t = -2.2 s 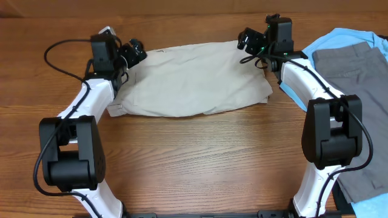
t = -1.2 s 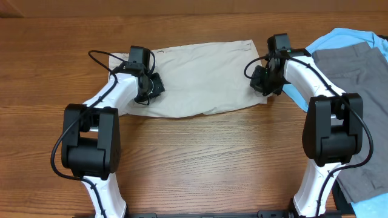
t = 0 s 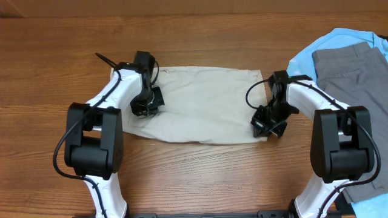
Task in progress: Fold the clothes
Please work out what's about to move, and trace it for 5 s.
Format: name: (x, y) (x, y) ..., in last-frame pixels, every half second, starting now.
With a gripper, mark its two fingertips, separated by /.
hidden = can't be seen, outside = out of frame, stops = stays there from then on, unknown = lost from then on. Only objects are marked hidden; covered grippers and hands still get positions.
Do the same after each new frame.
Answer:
beige shorts: (191, 104) (193, 111) stops
robot's left gripper: (154, 114)/(154, 113) (161, 113)/(161, 112) (166, 91)/(166, 91) (172, 84)/(173, 84) (170, 80)/(170, 80) (155, 80)/(156, 80) (142, 88)/(142, 88) (139, 78)/(139, 78) (173, 110)/(173, 110) (186, 139)/(187, 139) (178, 146)/(178, 146)
robot's right gripper: (256, 139)/(256, 139) (266, 142)/(266, 142) (261, 122)/(275, 129) (262, 119)/(276, 126) (260, 110)/(260, 110) (251, 91)/(251, 91) (257, 85)/(257, 85) (264, 81)/(264, 81) (251, 120)/(251, 120) (226, 139)/(226, 139) (238, 150)/(238, 150)

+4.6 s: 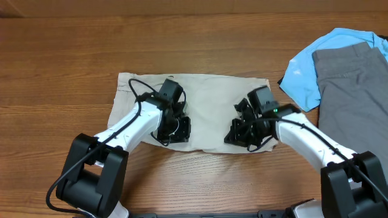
robot's left gripper: (185, 140)/(187, 140) (177, 147)/(177, 147) (175, 148)/(175, 148) (169, 132)/(171, 132) (113, 110)/(137, 101) (104, 109)/(125, 101) (113, 119)/(133, 112) (126, 115)/(132, 112) (129, 113)/(130, 112) (125, 103)/(126, 102) (132, 93)/(133, 92)
robot's right gripper: (226, 142)/(226, 142) (245, 148)/(245, 148) (263, 146)/(263, 146) (262, 144)/(266, 147) (262, 144)/(266, 147) (262, 144)/(267, 147) (262, 144)/(267, 147) (262, 144)/(267, 147) (270, 145)/(270, 145) (241, 114)/(241, 114) (205, 135)/(205, 135)

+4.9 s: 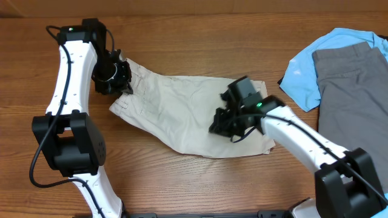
beige shorts: (194, 113) (194, 113) (195, 114) (197, 116) (197, 118) (198, 120) (199, 122) stops
robot's left gripper: (130, 93)/(131, 93) (133, 92)/(134, 92) (136, 91)/(137, 91) (145, 93)/(145, 93) (143, 94)/(143, 93) (148, 96)/(149, 96) (149, 99)/(150, 99) (149, 98)/(150, 98) (149, 98)/(150, 98) (149, 97)/(150, 97) (153, 94)/(154, 94)
robot's right gripper: (210, 131)/(210, 131) (198, 137)/(198, 137) (187, 149)/(187, 149) (190, 136)/(190, 136) (188, 126)/(188, 126) (186, 131)/(186, 131) (197, 112)/(197, 112) (184, 120)/(184, 120) (191, 104)/(191, 104) (183, 104)/(183, 104) (188, 100)/(188, 100)

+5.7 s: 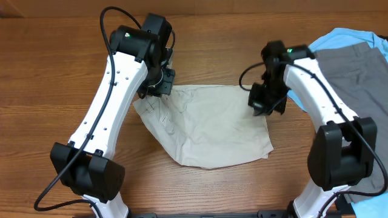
beige shorts: (203, 121) (202, 120) (201, 119) (200, 120) (203, 123) (203, 123) (205, 125) (208, 126) stops
robot's left gripper: (159, 93)/(160, 93) (164, 74)/(165, 74) (180, 75)/(181, 76) (195, 91)/(196, 91) (206, 101)/(207, 101) (206, 102)/(207, 102) (211, 106)/(212, 106) (220, 110)/(221, 110) (227, 114)/(228, 114) (223, 116)/(224, 117) (223, 115)/(224, 115)
robot's right gripper: (255, 115)/(255, 115) (236, 139)/(236, 139) (217, 142)/(217, 142) (217, 142)/(217, 142) (218, 143)/(218, 143) (238, 121)/(238, 121) (248, 112)/(248, 112) (246, 118)/(246, 118) (246, 118)/(246, 118) (254, 119)/(254, 119) (251, 142)/(251, 142)

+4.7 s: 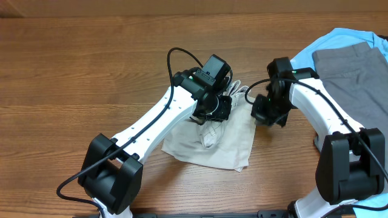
beige shorts: (212, 128) (207, 128) (202, 128) (198, 129) stops
robot's left gripper: (223, 116)/(225, 116) (222, 115)/(223, 115) (206, 112)/(207, 112) (210, 116)/(211, 116) (212, 129)/(213, 129) (210, 133)/(226, 134) (214, 134)/(215, 134) (212, 155)/(212, 155) (210, 164)/(210, 164) (220, 152)/(221, 152) (224, 169)/(224, 169)
robot's right gripper: (256, 124)/(256, 124) (246, 151)/(246, 151) (237, 154)/(237, 154) (224, 156)/(224, 156) (227, 156)/(227, 156) (247, 142)/(247, 142) (241, 114)/(241, 114) (235, 112)/(235, 112) (235, 115)/(236, 115) (240, 110)/(241, 110) (243, 111)/(255, 114)

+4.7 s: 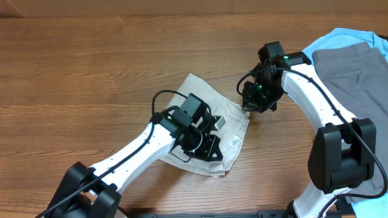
beige shorts: (198, 129) (199, 130) (198, 130) (198, 130) (199, 130) (197, 126) (195, 121) (193, 116) (184, 112) stops
robot's left gripper: (221, 159)/(222, 159) (225, 171)/(225, 171) (230, 166)/(230, 166) (220, 159)/(220, 159) (222, 171)/(222, 171) (207, 163)/(208, 163) (193, 163)/(196, 163) (186, 160)/(186, 160) (123, 118)/(138, 108) (176, 127)/(177, 127) (181, 163)/(182, 163)
robot's right gripper: (244, 109)/(245, 110) (236, 109)/(263, 117) (234, 100)/(260, 108) (232, 91)/(257, 98) stops

